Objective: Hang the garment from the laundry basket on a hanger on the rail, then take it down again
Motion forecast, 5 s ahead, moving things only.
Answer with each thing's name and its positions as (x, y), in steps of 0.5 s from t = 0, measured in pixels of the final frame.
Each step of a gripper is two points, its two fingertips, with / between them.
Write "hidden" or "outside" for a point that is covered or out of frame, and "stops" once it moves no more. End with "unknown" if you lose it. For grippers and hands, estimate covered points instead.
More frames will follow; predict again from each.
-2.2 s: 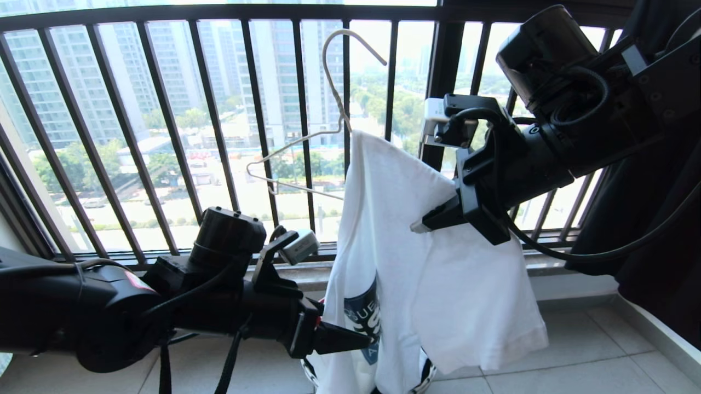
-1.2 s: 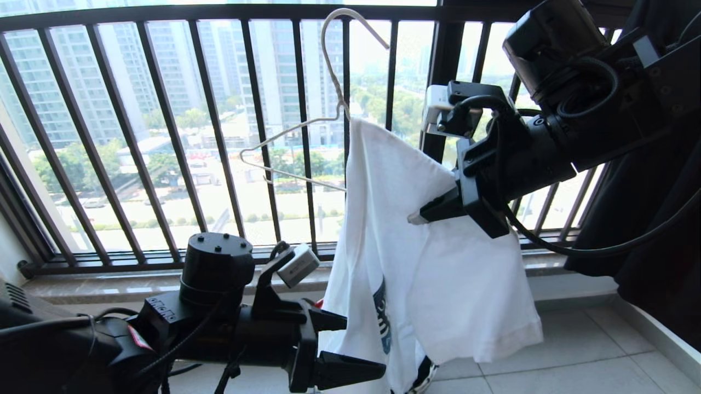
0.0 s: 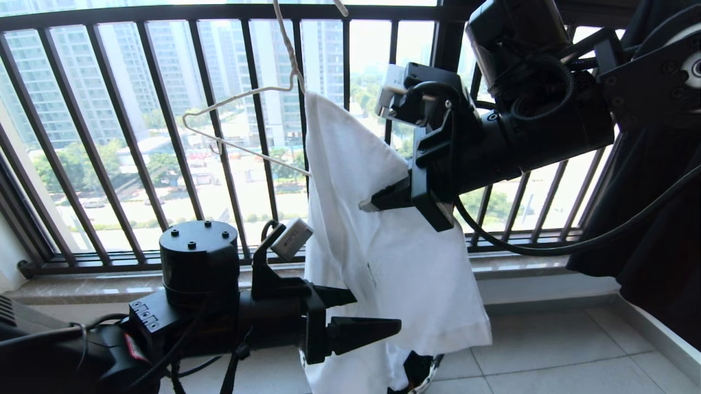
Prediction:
white printed T-shirt: (379, 265) (373, 259) (390, 245) (391, 239) (394, 232) (394, 231) (393, 234) (387, 240) (384, 244) (387, 242) (390, 240)
white wire hanger: (310, 121) (307, 119) (331, 108) (336, 100) (351, 92) (355, 89) (351, 92) (336, 100) (328, 105) (333, 102) (338, 99)
robot's left gripper: (362, 293)/(397, 323) (360, 285)/(396, 319) (358, 287)/(394, 324) (356, 290)/(394, 332) (334, 275)/(373, 303) (288, 226)/(322, 226) (279, 210)/(312, 192) (285, 212)/(317, 190) (290, 252)/(329, 245) (295, 270)/(337, 273) (292, 263)/(336, 264)
robot's right gripper: (359, 203)/(361, 193) (353, 202)/(355, 193) (371, 185)/(373, 177) (375, 176)/(378, 169) (388, 168)/(391, 161) (392, 165)/(395, 158) (387, 171)/(390, 163) (376, 181)/(378, 173) (375, 182)/(377, 174) (380, 179)/(383, 171) (381, 177)/(384, 169)

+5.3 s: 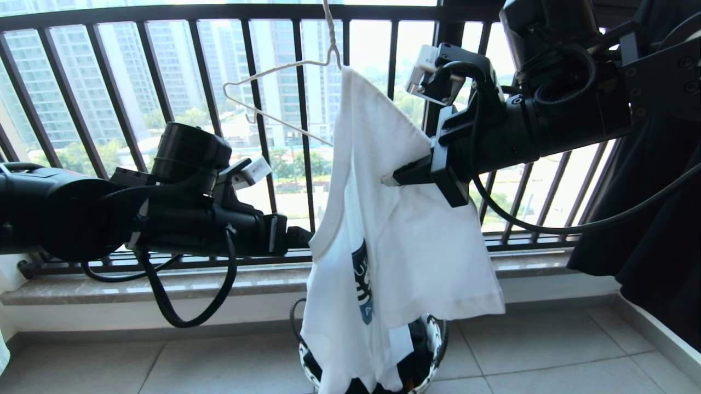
robot's left gripper: (279, 243)/(323, 241) (291, 243)/(333, 233) (301, 229)/(345, 220) (291, 233)/(340, 232) (264, 204)/(316, 205) (280, 208)/(328, 202) (298, 239)/(346, 236) (300, 226)/(351, 225) (293, 214)/(345, 215) (290, 194)/(343, 193) (293, 196)/(345, 195)

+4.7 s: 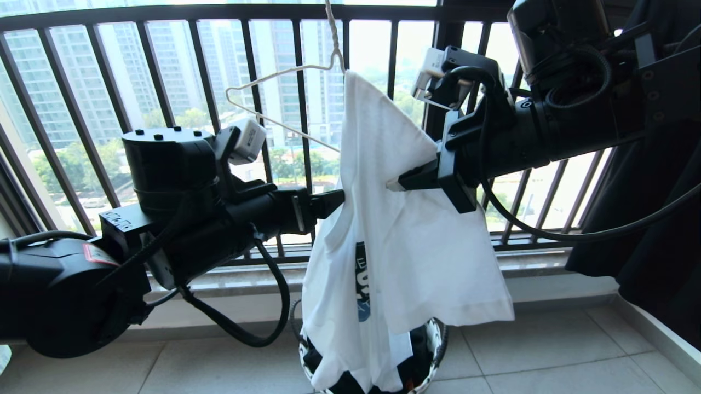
white printed T-shirt: (396, 243) (393, 247) (397, 245) (404, 240) (405, 238) (405, 235) (409, 235) (416, 237) (420, 240) (408, 247) (396, 254)
white wire hanger: (345, 102) (335, 105) (346, 103) (355, 95) (361, 94) (366, 92) (375, 93) (385, 96) (394, 101) (391, 121) (389, 140)
robot's left gripper: (293, 191)/(345, 189) (287, 189)/(340, 188) (283, 189)/(336, 190) (280, 198)/(331, 199) (283, 197)/(322, 198) (297, 196)/(300, 196) (293, 196)/(295, 196) (286, 188)/(288, 188) (276, 184)/(279, 184) (267, 179)/(269, 178) (258, 170)/(260, 170)
robot's right gripper: (387, 182)/(389, 173) (379, 188)/(382, 179) (390, 183)/(392, 174) (399, 174)/(402, 165) (403, 169)/(405, 161) (410, 166)/(413, 157) (422, 170)/(424, 160) (440, 181)/(441, 171) (447, 191)/(448, 180) (446, 218)/(446, 207) (441, 227)/(441, 216)

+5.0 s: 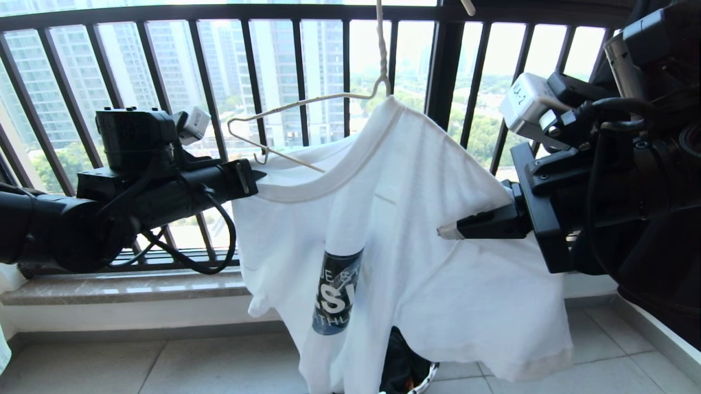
white printed T-shirt: (396, 254) (392, 254) (383, 261) (367, 266) (367, 256) (371, 246) (364, 256) (346, 250) (329, 244) (334, 239) (353, 242)
white wire hanger: (389, 140) (389, 142) (383, 158) (371, 177) (373, 160) (376, 139) (376, 161) (361, 164) (346, 167) (347, 157) (358, 156)
robot's left gripper: (258, 170)/(260, 170) (251, 167)/(253, 166) (244, 164)/(246, 163) (233, 155)/(235, 154) (234, 160)/(236, 159) (235, 163)/(237, 162) (230, 162)/(232, 161) (226, 152)/(228, 150) (228, 116)/(230, 114) (257, 98)/(261, 96) (279, 80)/(283, 79)
robot's right gripper: (441, 227)/(441, 216) (444, 225)/(444, 214) (441, 241)/(441, 230) (431, 256)/(431, 247) (434, 233)/(434, 224) (436, 213)/(437, 204) (436, 233)/(437, 224) (426, 252)/(427, 244) (400, 240)/(401, 232) (387, 232)/(389, 226) (396, 239)/(398, 231)

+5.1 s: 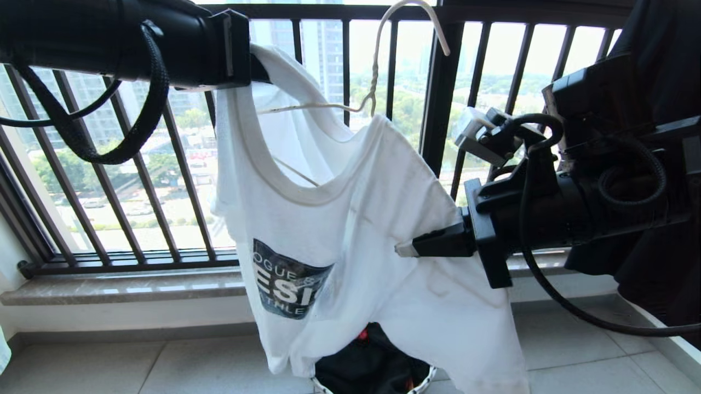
white printed T-shirt: (356, 243) (361, 249) (368, 249) (378, 246) (371, 249) (361, 256) (351, 256) (345, 253) (346, 254) (346, 251) (348, 248)
white wire hanger: (359, 156) (376, 153) (383, 150) (397, 146) (392, 163) (382, 172) (372, 169) (367, 166) (368, 167) (370, 166) (377, 160)
robot's left gripper: (280, 76)/(284, 75) (312, 63)/(315, 63) (361, 96)/(365, 96) (370, 85)/(374, 85) (363, 82)/(367, 81) (361, 98)/(365, 98) (357, 107)/(361, 107) (337, 119)/(341, 120) (319, 115)/(357, 126) (254, 113)/(311, 133) (170, 68)/(215, 78)
robot's right gripper: (396, 247)/(397, 239) (405, 261)/(407, 253) (404, 260)/(405, 251) (417, 252)/(418, 244) (407, 264)/(409, 255) (403, 280)/(404, 270) (389, 269)/(391, 260) (388, 270)/(390, 261) (388, 271)/(390, 262) (390, 270)/(392, 261) (394, 266)/(396, 257)

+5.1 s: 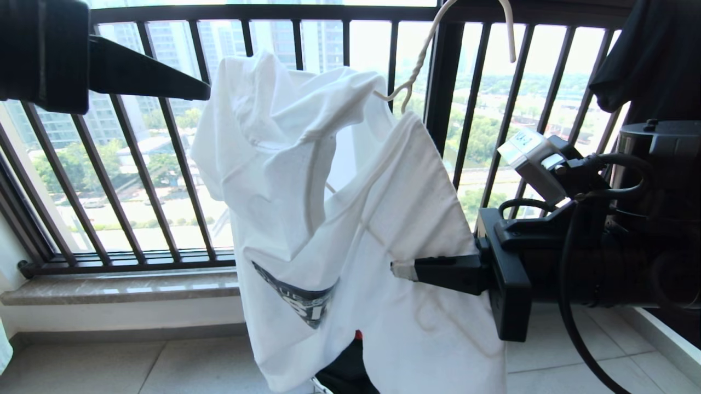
white printed T-shirt: (348, 247) (350, 245) (351, 245) (352, 244) (350, 240) (347, 229) (341, 222) stops
robot's left gripper: (166, 75)/(205, 84) (188, 118)/(191, 117) (218, 132)/(253, 108) (243, 132)/(279, 100) (254, 113)/(255, 111) (217, 29)/(218, 26) outside outside outside outside outside
robot's right gripper: (395, 266)/(396, 257) (396, 263)/(397, 254) (396, 262)/(398, 253) (398, 263)/(399, 253) (398, 263)/(399, 254) (399, 265)/(400, 256) (399, 278)/(400, 267) stops

